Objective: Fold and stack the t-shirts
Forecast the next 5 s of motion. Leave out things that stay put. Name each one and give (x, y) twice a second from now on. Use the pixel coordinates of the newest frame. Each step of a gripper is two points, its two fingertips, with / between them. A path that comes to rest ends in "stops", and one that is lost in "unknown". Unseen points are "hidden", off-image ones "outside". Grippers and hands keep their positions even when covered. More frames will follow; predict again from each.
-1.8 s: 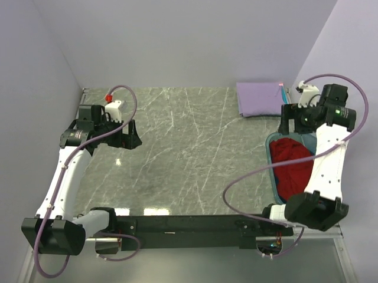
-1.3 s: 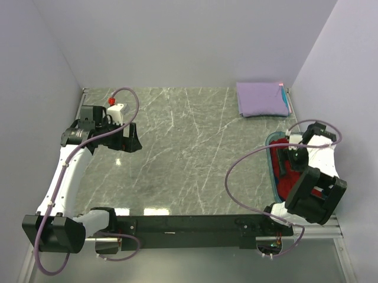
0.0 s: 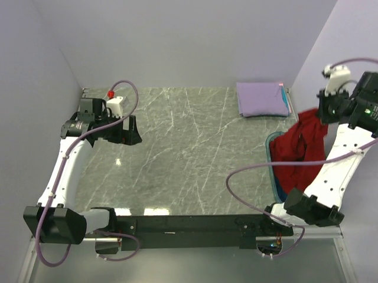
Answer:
red t-shirt: (300, 155) (249, 118) (187, 145) (172, 154) (172, 154) (172, 154) (171, 152) (167, 148) (158, 145) (156, 145) (154, 147)
robot's left gripper: (124, 137)/(141, 140) (109, 116)/(129, 116) (108, 120)/(126, 121) (130, 164)/(141, 177) (172, 159)/(173, 178) (191, 161)/(189, 178) (189, 169)/(189, 169) (141, 107)/(141, 107) (107, 109)/(107, 109) (100, 108)/(100, 108) (96, 105)/(96, 105)
robot's right gripper: (318, 113)/(318, 113) (265, 59)/(265, 59) (196, 97)/(208, 90) (210, 157)/(222, 151) (214, 150)/(225, 148) (212, 147)/(220, 146) (222, 150)/(222, 150) (239, 155)/(239, 155) (219, 146)/(227, 143) (217, 149)/(217, 149) (242, 176)/(242, 176)

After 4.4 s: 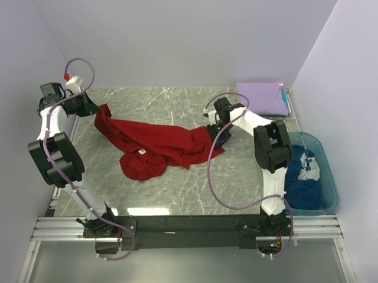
red t-shirt: (157, 145) (154, 147) (155, 148) (156, 150) (160, 155) (164, 161) (165, 162) (165, 162) (165, 162) (166, 157) (167, 155)
robot's left gripper: (101, 109)/(101, 109) (95, 106)/(95, 106) (110, 110)/(110, 110) (110, 114)/(110, 114) (111, 116)/(111, 116) (113, 117)/(113, 117) (113, 121)/(116, 120) (106, 125)/(116, 123) (106, 134)/(116, 134) (117, 157)/(126, 164) (138, 164)/(144, 179)
robot's right gripper: (215, 149)/(217, 147) (240, 175)/(240, 175) (200, 156)/(204, 150) (185, 157)/(187, 153) (185, 169)/(185, 169) (213, 150)/(214, 149) (195, 156)/(198, 152) (193, 175)/(196, 170) (197, 172)/(197, 172) (205, 149)/(205, 149) (204, 164)/(204, 164)

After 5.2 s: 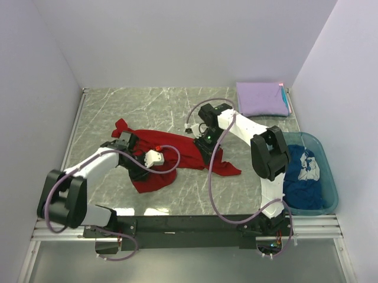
red t-shirt: (168, 156) (164, 160) (161, 163) (167, 159) stops
robot's left gripper: (145, 174)/(146, 180) (136, 183)/(136, 183) (119, 175)/(119, 180) (110, 113)/(117, 116) (129, 114)/(138, 116) (135, 126)/(135, 126) (125, 122)/(132, 124) (130, 121)/(137, 122) (139, 123)/(139, 123) (149, 116)/(149, 116) (140, 93)/(147, 97)
robot's right gripper: (206, 164)/(207, 164) (206, 158)/(206, 158) (223, 155)/(223, 155) (234, 131)/(234, 131) (241, 146)/(241, 146) (242, 149)/(242, 149) (243, 150)/(243, 150) (243, 149)/(243, 149) (242, 146)/(242, 146) stops

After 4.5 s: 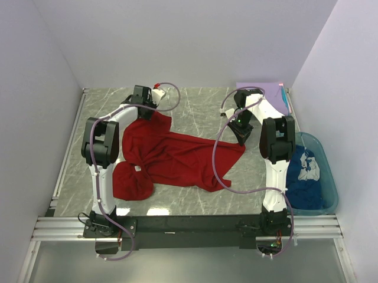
red t-shirt: (169, 158) (169, 158) (169, 158) (170, 156) (175, 134) (176, 84) (182, 86) (194, 138) (188, 165) (176, 161) (174, 158)
robot's left gripper: (149, 115)/(150, 115) (139, 92)/(145, 96) (136, 107)/(145, 110) (141, 115)/(145, 116) (124, 84)/(124, 84) (73, 31)/(73, 31) (34, 48)/(34, 48) (31, 66)/(31, 66) (101, 128)/(101, 128) (102, 128)/(102, 128) (107, 112)/(107, 112)
robot's right gripper: (241, 146)/(241, 146) (241, 146)/(241, 146) (241, 146)/(241, 146) (242, 144)/(242, 144) (241, 104)/(241, 104) (280, 30)/(280, 30) (338, 42)/(338, 42) (361, 37)/(361, 37) (243, 85)/(243, 85) (220, 81)/(220, 81) (218, 85)/(218, 85)

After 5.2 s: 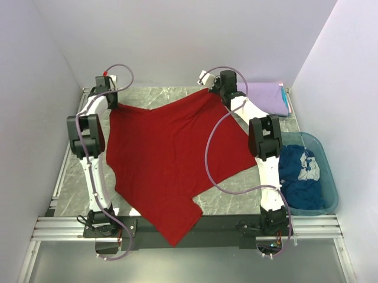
red t-shirt: (172, 158) (174, 149) (176, 153) (177, 157) (179, 160) (180, 162) (181, 163) (181, 163) (180, 163) (178, 161) (167, 148)
robot's left gripper: (114, 107)/(114, 107) (111, 103)/(111, 103) (117, 115)/(117, 115) (127, 129)/(127, 129) (128, 137)/(128, 137) (133, 150)/(133, 150) (135, 156)/(135, 156) (136, 158)/(138, 159) (126, 151)/(133, 153) (123, 153)/(126, 153) (111, 122)/(118, 122)
robot's right gripper: (221, 85)/(221, 85) (222, 79)/(222, 79) (225, 84)/(225, 84) (226, 90)/(226, 90) (229, 95)/(229, 95) (231, 105)/(231, 105) (232, 108)/(232, 108) (232, 109)/(232, 108) (236, 107)/(236, 100) (241, 127)/(241, 124) (239, 126)/(240, 122)

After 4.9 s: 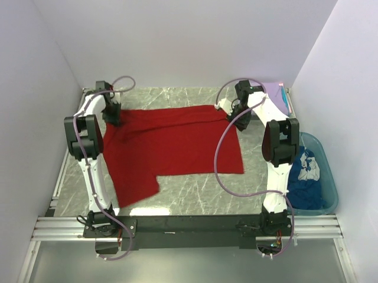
robot's left gripper: (116, 125)/(119, 126) (117, 111)/(126, 112) (141, 118)/(150, 121) (143, 124)/(148, 127) (129, 122)/(136, 127) (105, 127)/(115, 126) (113, 133)/(120, 131) (123, 135)/(124, 135) (109, 138)/(115, 142) (138, 119)/(146, 123) (145, 127)/(148, 128)
robot's right gripper: (240, 131)/(242, 127) (232, 118)/(234, 115) (227, 122)/(230, 119) (227, 123)/(230, 121) (206, 123)/(209, 120) (157, 115)/(164, 113) (146, 118)/(153, 117) (145, 116)/(153, 118) (164, 116)/(171, 119) (214, 102)/(224, 104) (224, 109)/(234, 111)

